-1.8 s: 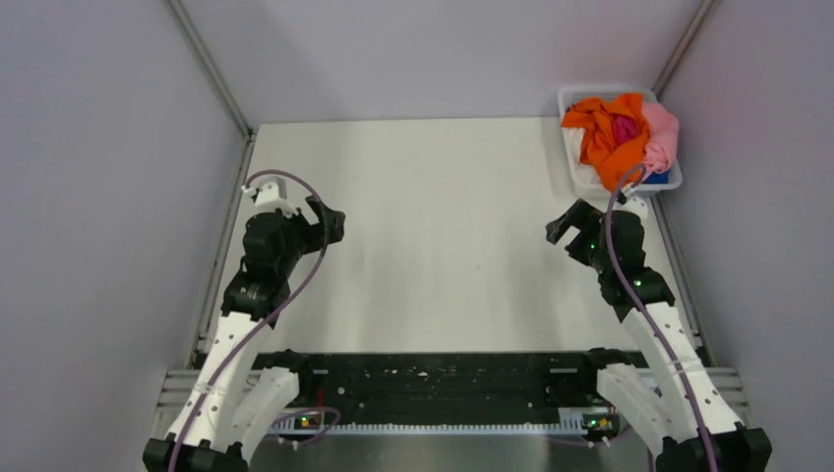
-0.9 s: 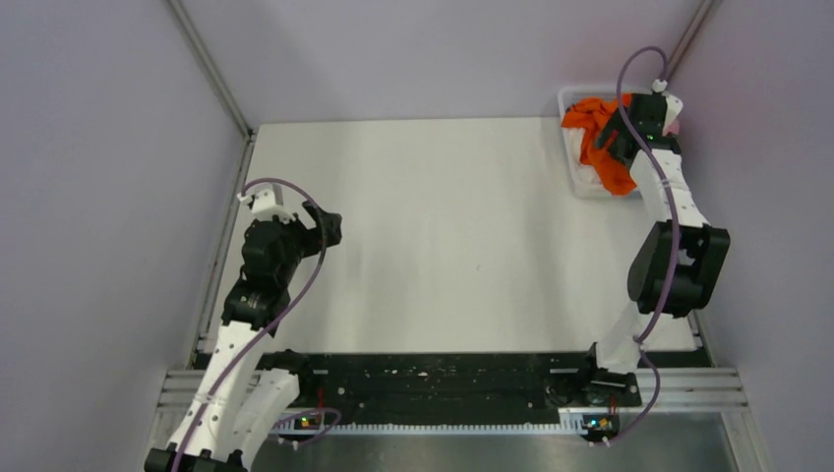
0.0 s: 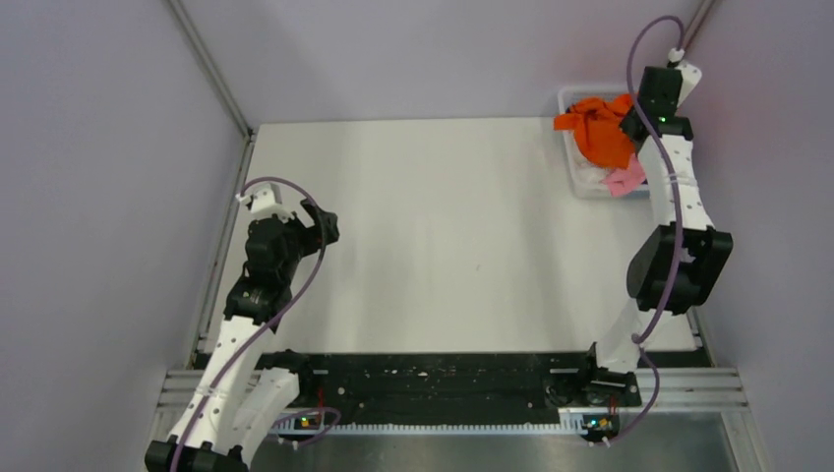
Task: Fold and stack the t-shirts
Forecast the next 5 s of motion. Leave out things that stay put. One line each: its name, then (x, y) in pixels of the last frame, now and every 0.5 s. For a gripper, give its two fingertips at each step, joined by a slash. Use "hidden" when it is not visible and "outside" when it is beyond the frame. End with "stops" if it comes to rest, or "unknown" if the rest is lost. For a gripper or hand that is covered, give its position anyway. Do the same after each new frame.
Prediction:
orange t-shirt: (605, 129) (630, 98) (564, 86) (387, 164) (430, 225) (451, 252) (451, 252) (451, 252) (444, 252) (423, 252) (402, 235)
robot's left gripper: (300, 229)/(333, 215) (299, 230)/(332, 215) (300, 230)/(332, 215) (287, 239)/(319, 218) (299, 248)/(329, 225) (354, 223)/(379, 210) (373, 233)/(393, 230) (380, 227)/(386, 226) (370, 226)/(370, 226) (358, 221)/(358, 221) (332, 168)/(332, 168)
robot's right gripper: (637, 126)/(637, 127) (683, 28)/(683, 28) outside (435, 66)/(435, 66) (519, 214)/(555, 215) (495, 236)/(535, 234) (477, 265)/(513, 259) (474, 272)/(509, 266) (456, 301)/(487, 294) (482, 289)/(482, 289) (499, 210)/(499, 210)

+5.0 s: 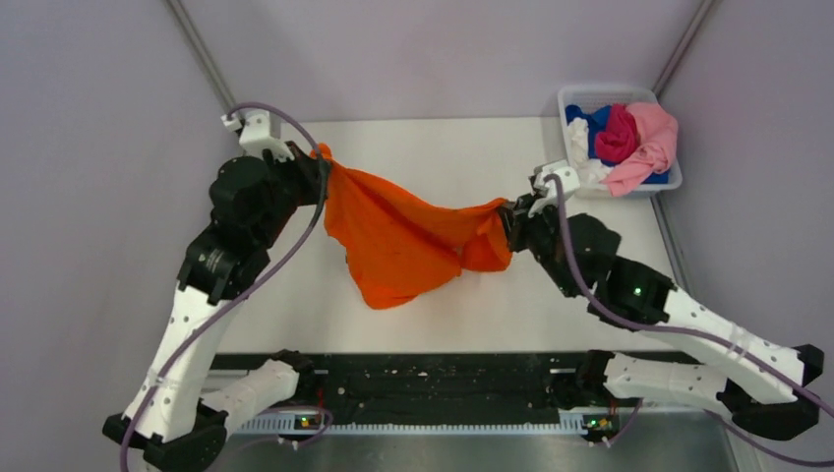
orange t-shirt: (400, 233) (409, 200) (432, 134) (431, 170) (429, 209) (427, 244) (424, 253) stops
robot's left gripper: (328, 162)/(328, 162) (282, 102)/(282, 102) (333, 39)/(333, 39) (317, 104)/(317, 104) (356, 278)/(356, 278) (323, 310)/(350, 300) (336, 267)/(372, 256) (363, 263)/(397, 256) (362, 268)/(395, 260) (359, 270)/(392, 262) (354, 271)/(388, 263)
robot's right gripper: (499, 203)/(500, 202) (513, 128)/(513, 128) (531, 63)/(531, 62) (522, 134)/(522, 134) (452, 299)/(452, 298) (442, 365)/(450, 353) (478, 265)/(512, 264) (519, 269)/(544, 279) (525, 258)/(525, 258) (536, 224)/(553, 224) (546, 251)/(584, 266)

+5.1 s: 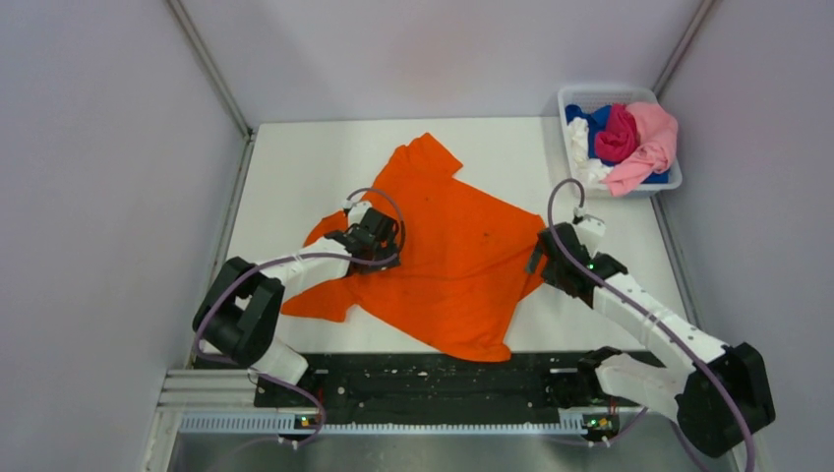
orange t-shirt: (427, 256) (427, 256) (426, 256) (436, 248) (437, 250) (438, 251) (440, 231) (441, 209) stops
robot's left gripper: (355, 269)/(389, 261) (362, 264)/(396, 256) (361, 263)/(394, 254) (356, 264)/(390, 255) (357, 247)/(392, 239) (377, 229)/(411, 223) (375, 216)/(405, 205) (379, 198)/(406, 183) (323, 257)/(355, 238) (320, 295)/(345, 280) (340, 282)/(340, 282)
robot's right gripper: (537, 265)/(572, 281) (537, 276)/(551, 284) (528, 269)/(528, 269) (567, 237)/(567, 237) (553, 225)/(589, 236) (507, 231)/(540, 243) (500, 178)/(527, 193) (495, 155)/(523, 167) (530, 212)/(562, 228) (526, 234)/(558, 251) (530, 240)/(562, 258)

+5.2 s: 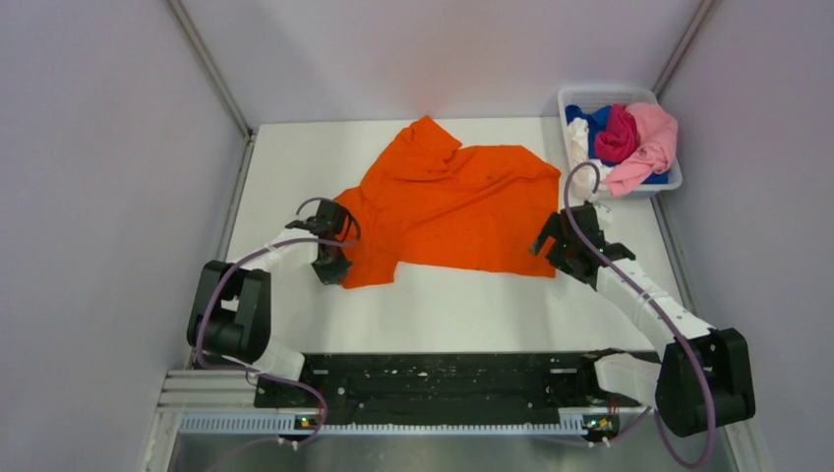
orange t-shirt: (444, 207) (444, 207) (444, 199) (442, 186) (414, 219) (392, 284) (427, 287) stops
robot's left gripper: (340, 281)/(340, 281) (342, 277)/(342, 277) (340, 277)/(340, 277) (311, 178)/(311, 178) (168, 140)/(168, 140) (196, 119)/(196, 119) (332, 145)/(332, 145) (330, 176)/(362, 166) (361, 203)/(387, 185) (376, 201)/(398, 182) (390, 177)/(410, 156)
robot's right gripper: (535, 249)/(568, 267) (537, 264)/(555, 274) (542, 267)/(542, 267) (560, 194)/(560, 194) (619, 161)/(619, 161) (613, 173)/(613, 173) (551, 200)/(552, 201) (530, 181)/(561, 199) (489, 213)/(519, 224) (488, 226)/(518, 236) (489, 229)/(520, 239)

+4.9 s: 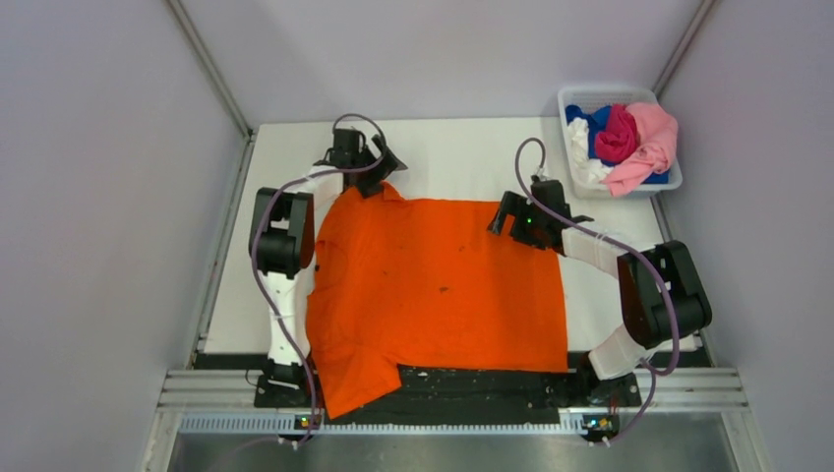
orange t-shirt: (429, 288) (428, 287) (427, 287) (427, 287) (427, 287) (427, 287) (427, 287) (427, 286) (428, 272) (430, 247) (432, 234)
robot's left gripper: (385, 187)/(405, 167) (392, 152)/(414, 133) (374, 200)/(400, 183) (404, 176)/(428, 160) (388, 192)/(415, 177) (391, 190)/(417, 174) (405, 175)/(429, 159) (366, 216)/(395, 200) (355, 244)/(385, 228) (361, 208)/(387, 191) (366, 179)/(390, 161)
robot's right gripper: (489, 229)/(519, 239) (493, 229)/(524, 239) (495, 224)/(527, 234) (500, 227)/(532, 236) (502, 223)/(535, 233) (503, 223)/(536, 232) (504, 221)/(538, 230) (505, 228)/(538, 238) (499, 234)/(531, 245) (502, 209)/(532, 222) (506, 181)/(536, 193)

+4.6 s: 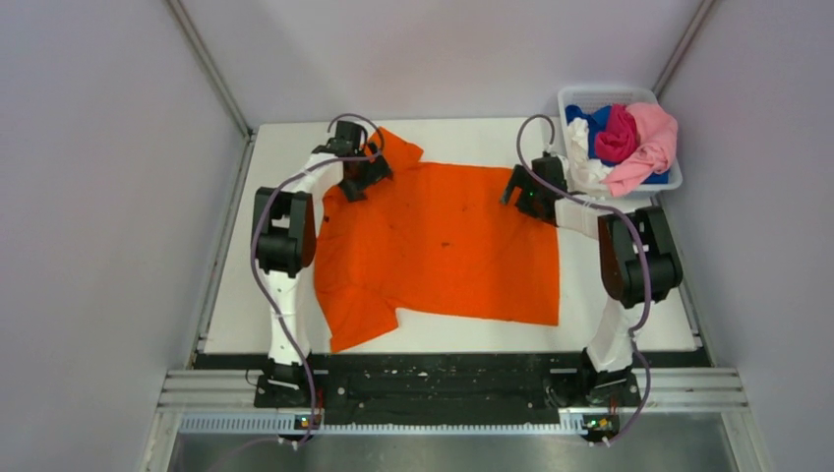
orange t-shirt: (430, 240) (432, 231) (434, 223) (435, 219) (435, 219) (437, 218) (438, 217) (439, 214) (440, 212) (439, 205) (437, 198)
robot's left gripper: (365, 198)/(390, 180) (363, 179)/(387, 161) (333, 246)/(364, 227) (336, 328)/(350, 319) (348, 326)/(350, 324) (353, 315)/(353, 315) (362, 295)/(362, 295) (363, 268)/(363, 268) (358, 251)/(358, 251) (353, 224)/(353, 224) (352, 190)/(352, 190)
robot's right gripper: (504, 199)/(533, 212) (509, 186)/(540, 197) (531, 212)/(565, 228) (536, 227)/(568, 245) (535, 232)/(567, 250) (535, 254)/(568, 272) (532, 293)/(555, 309) (540, 287)/(554, 298) (556, 293)/(556, 293) (555, 273)/(555, 274) (554, 241)/(554, 241)

